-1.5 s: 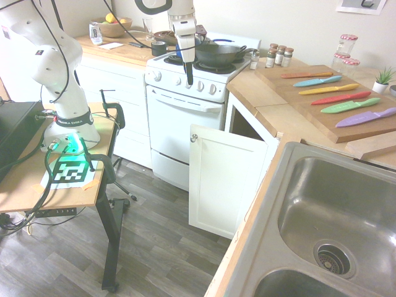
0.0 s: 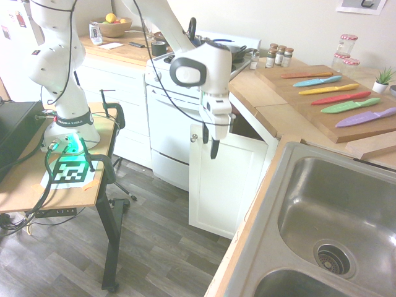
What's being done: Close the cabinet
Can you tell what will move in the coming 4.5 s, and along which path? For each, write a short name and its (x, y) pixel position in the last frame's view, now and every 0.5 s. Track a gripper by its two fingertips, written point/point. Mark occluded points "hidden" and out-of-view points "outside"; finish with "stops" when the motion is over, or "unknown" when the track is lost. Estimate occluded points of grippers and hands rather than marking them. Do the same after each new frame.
white cabinet door: (223, 184) (223, 184) (223, 184) (223, 184) (223, 184) (223, 184) (223, 184) (226, 182) (233, 176) (239, 173)
gripper: (212, 154)/(207, 142) (210, 164)/(202, 152) (211, 157)/(201, 146) (218, 157)/(209, 147) (223, 157)/(215, 146) (221, 154)/(217, 148) (219, 149)/(219, 149) (217, 142)/(217, 142) (225, 122)/(225, 122) (231, 116)/(231, 116)

